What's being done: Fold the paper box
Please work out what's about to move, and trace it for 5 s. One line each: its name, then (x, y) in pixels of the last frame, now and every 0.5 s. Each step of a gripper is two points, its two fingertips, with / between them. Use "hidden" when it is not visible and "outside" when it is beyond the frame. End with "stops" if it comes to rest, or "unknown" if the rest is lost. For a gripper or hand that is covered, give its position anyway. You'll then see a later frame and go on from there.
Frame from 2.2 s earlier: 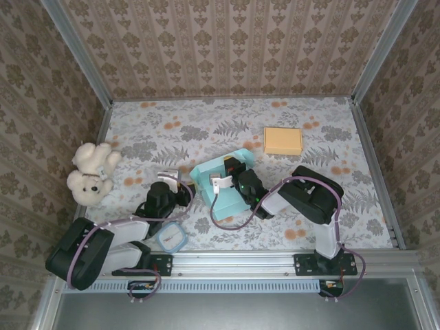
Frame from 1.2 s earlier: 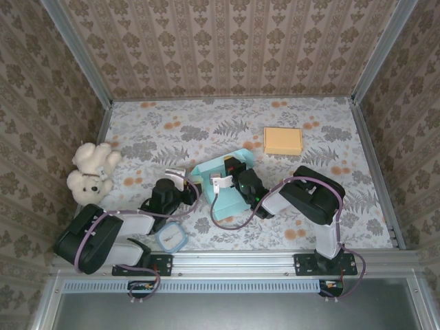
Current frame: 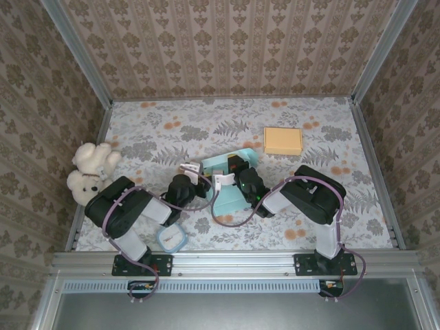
turquoise paper box: (230, 181) (230, 179) (226, 178) (223, 177) (223, 178) (223, 178) (222, 178) (219, 180) (216, 182) stops
robot's left gripper: (202, 173)/(209, 175) (202, 167)/(208, 168) (197, 163)/(199, 163) (194, 158)/(197, 158) (191, 159)/(198, 159) (187, 160)/(199, 160) (195, 159)/(197, 159) (196, 158)/(197, 158) (195, 160)/(196, 160) (193, 162)/(194, 162) (192, 163)/(194, 163)
robot's right gripper: (229, 157)/(229, 157) (229, 156)/(229, 156) (226, 156)/(226, 156) (225, 155)/(225, 155) (225, 155)/(225, 155) (225, 155)/(225, 155) (224, 155)/(224, 155) (226, 158)/(226, 156) (239, 161)/(245, 154) (238, 150)/(250, 147) (226, 160)/(237, 160)

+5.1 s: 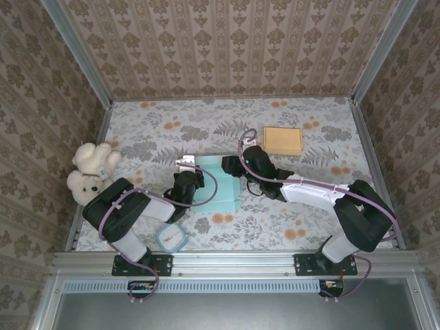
robot's right gripper: (224, 159)/(235, 159) (221, 162)/(233, 160) (223, 162)/(235, 160) (218, 163)/(230, 161) (220, 169)/(231, 166) (229, 169)/(242, 165) (231, 169)/(243, 166) (221, 176)/(231, 174) (219, 176)/(230, 174) (225, 180)/(236, 175) (247, 168)/(260, 162)

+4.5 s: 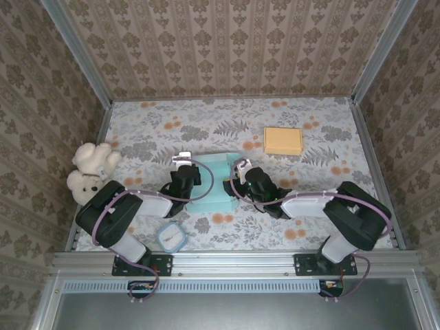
turquoise paper box: (212, 183) (210, 183) (209, 184) (210, 184) (209, 185) (209, 185) (208, 185) (210, 184) (212, 182) (217, 179) (220, 177)
robot's right gripper: (225, 180)/(236, 175) (248, 168)/(260, 162) (244, 175)/(254, 168) (242, 175)/(252, 169) (238, 174)/(247, 167) (234, 175)/(243, 168) (230, 175)/(237, 169) (226, 173)/(232, 169) (224, 172)/(229, 168) (229, 162)/(233, 160) (235, 154)/(239, 153)

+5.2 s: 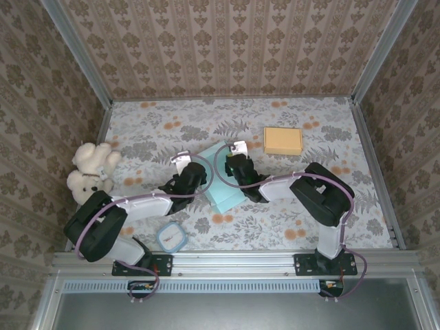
robot's right gripper: (233, 154)/(237, 154) (226, 157)/(234, 154) (223, 157)/(233, 153) (224, 155)/(235, 151) (225, 153)/(236, 149) (232, 153)/(239, 151) (227, 157)/(240, 152) (237, 155)/(251, 151) (232, 170)/(244, 165) (232, 163)/(237, 161) (230, 169)/(240, 165)

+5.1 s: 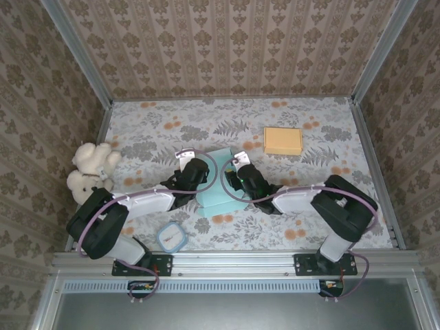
turquoise paper box: (219, 182) (217, 183) (215, 186) (216, 185) (220, 182) (225, 181) (228, 181) (229, 180) (232, 177) (234, 174) (231, 169)
robot's left gripper: (192, 165)/(193, 165) (195, 161)/(196, 161) (210, 148)/(211, 148) (220, 160)/(221, 161) (223, 163)/(224, 164) (226, 156)/(228, 162) (218, 135)/(228, 146) (201, 160)/(222, 155) (209, 169)/(220, 166) (220, 157)/(220, 157) (229, 150)/(229, 150)
robot's right gripper: (229, 169)/(240, 164) (250, 162)/(265, 157) (292, 161)/(313, 161) (291, 168)/(314, 168) (291, 168)/(314, 168) (291, 169)/(314, 168) (290, 169)/(314, 168) (290, 169)/(313, 168) (274, 175)/(296, 169) (261, 183)/(281, 173) (260, 183)/(280, 173)

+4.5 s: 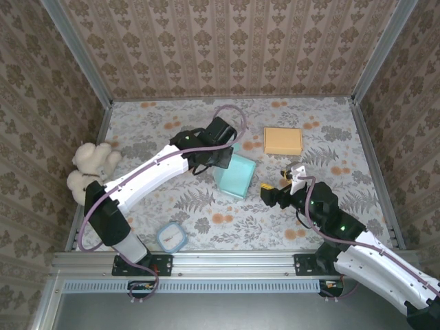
turquoise paper box: (234, 174) (231, 168) (228, 165) (228, 174) (229, 179) (231, 181) (233, 183) (233, 185) (232, 182) (230, 181) (226, 184)
robot's left gripper: (221, 156)/(221, 156) (227, 149)/(228, 149) (223, 150)/(223, 150) (224, 158)/(224, 158) (228, 159)/(228, 160) (230, 161)/(230, 161) (232, 167)/(232, 167) (231, 167)/(231, 167) (234, 151)/(233, 164) (172, 130)/(191, 127) (193, 160)/(209, 148)
robot's right gripper: (261, 183)/(281, 173) (260, 183)/(280, 173) (269, 173)/(290, 167) (258, 168)/(267, 156) (251, 171)/(255, 160) (250, 174)/(252, 165) (250, 175)/(252, 168) (251, 172)/(251, 172) (251, 171)/(251, 171) (246, 173)/(246, 173) (246, 175)/(246, 174)

